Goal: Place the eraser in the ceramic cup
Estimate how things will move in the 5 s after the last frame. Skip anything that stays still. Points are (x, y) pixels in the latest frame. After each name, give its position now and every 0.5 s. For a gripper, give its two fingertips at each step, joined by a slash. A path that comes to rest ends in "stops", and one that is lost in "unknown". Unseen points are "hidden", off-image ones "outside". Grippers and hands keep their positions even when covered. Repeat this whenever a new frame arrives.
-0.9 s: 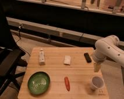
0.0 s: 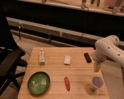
robot's right gripper: (96, 71)/(92, 58) (96, 71)/(92, 58) (96, 71)/(92, 58) (96, 70)/(92, 57) (96, 69)/(93, 56) (95, 67)/(92, 54) (94, 66)/(91, 54) (93, 66)/(90, 54) (92, 66)/(90, 54) (92, 66)/(89, 55) (91, 65)/(88, 55)

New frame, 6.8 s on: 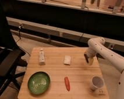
black eraser: (88, 58) (88, 58) (88, 58) (88, 58) (88, 58) (88, 58) (87, 57) (86, 57) (85, 57) (85, 56) (84, 56)
robot's right gripper: (90, 65)/(85, 55) (89, 65)/(85, 55) (89, 65)/(84, 55) (89, 63)/(85, 53) (89, 63)/(87, 53) (89, 63)/(88, 54) (90, 64)/(90, 55) (88, 62)/(88, 56) (88, 60)/(88, 58) (88, 59)/(88, 59) (88, 58)/(88, 57)

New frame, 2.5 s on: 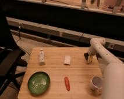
black eraser: (88, 58) (87, 57) (86, 57) (85, 57) (85, 56) (84, 56) (83, 55) (82, 55) (81, 55) stops
robot's right gripper: (89, 63)/(88, 54) (90, 64)/(90, 55) (88, 62)/(88, 56) (88, 60)/(88, 58) (88, 59)/(88, 59) (88, 58)/(88, 57) (88, 57)/(88, 57) (88, 57)/(88, 57) (88, 57)/(88, 56) (88, 60)/(87, 54) (88, 61)/(87, 52)

